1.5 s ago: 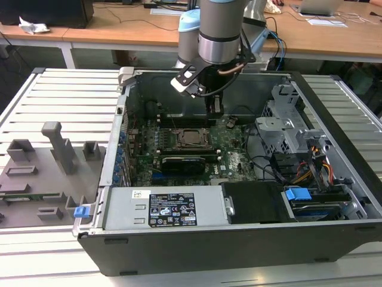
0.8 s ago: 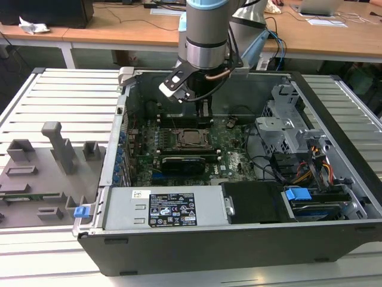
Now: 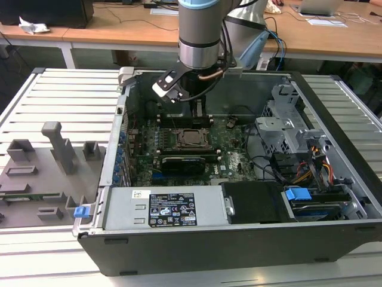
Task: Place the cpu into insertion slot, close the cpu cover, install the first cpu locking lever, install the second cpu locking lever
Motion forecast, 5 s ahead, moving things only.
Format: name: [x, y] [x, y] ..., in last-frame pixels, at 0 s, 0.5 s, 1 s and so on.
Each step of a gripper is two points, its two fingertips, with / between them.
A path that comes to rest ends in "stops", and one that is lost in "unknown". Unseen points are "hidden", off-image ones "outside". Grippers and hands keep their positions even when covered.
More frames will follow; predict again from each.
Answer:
gripper: [196, 129]/[196, 129] [194, 129]/[194, 129] [192, 129]/[192, 129] [193, 126]/[192, 126] [193, 123]/[193, 123] [193, 119]/[193, 119] stops

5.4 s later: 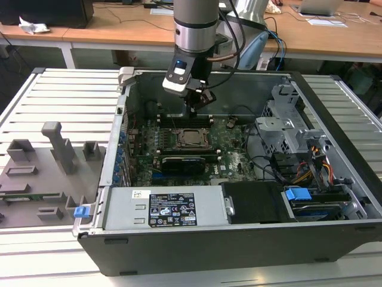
gripper: [191, 118]/[191, 118] [191, 118]/[191, 117] [191, 117]/[191, 117] [191, 117]/[191, 117] [190, 117]/[190, 117] [189, 118]/[189, 118] [189, 119]/[189, 118] [189, 119]/[188, 119] [188, 120]/[188, 119] [184, 119]/[184, 119] [183, 121]/[183, 121]

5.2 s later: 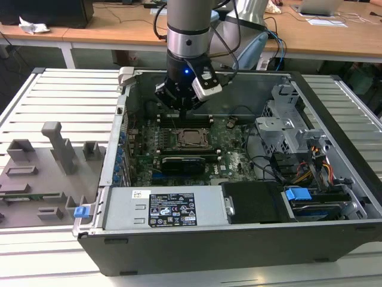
first metal CPU locking lever: [173, 122] [173, 122] [173, 122] [173, 122] [173, 122] [173, 122] [174, 122] [175, 122] [178, 121] [189, 123] [189, 123]
gripper: [183, 121]/[182, 121] [175, 121]/[175, 121] [169, 121]/[169, 121] [165, 121]/[164, 121] [164, 119]/[164, 119] [164, 117]/[164, 117] [164, 116]/[164, 116] [169, 115]/[169, 115] [175, 116]/[175, 116] [182, 116]/[182, 116] [182, 115]/[182, 115]

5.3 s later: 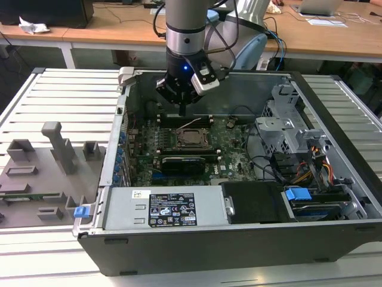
gripper: [183, 115]/[182, 115] [185, 116]/[184, 116] [187, 117]/[187, 117] [189, 120]/[188, 120] [190, 120]/[190, 120] [193, 121]/[192, 121] [195, 123]/[195, 123] [196, 124]/[196, 124] [197, 126]/[196, 126] stops

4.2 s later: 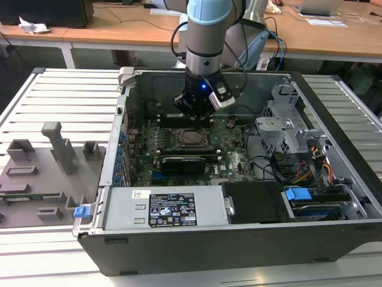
gripper: [197, 126]/[196, 126] [197, 127]/[196, 127] [197, 128]/[196, 128] [197, 129]/[196, 129] [197, 126]/[197, 126] [197, 126]/[197, 126] [197, 127]/[197, 127] [197, 127]/[197, 127] [197, 128]/[197, 128] [198, 122]/[198, 122] [199, 118]/[199, 118]

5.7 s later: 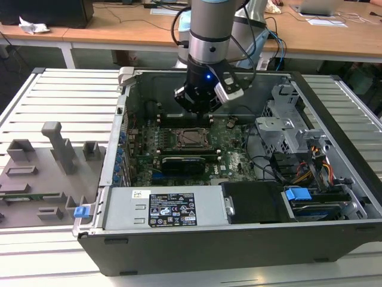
gripper: [199, 123]/[199, 123] [199, 127]/[198, 127] [199, 132]/[199, 132] [200, 136]/[200, 136] [199, 140]/[199, 140] [195, 141]/[194, 141] [188, 142]/[188, 142] [187, 143]/[187, 143] [184, 145]/[184, 145] [182, 146]/[182, 146] [181, 148]/[181, 148]

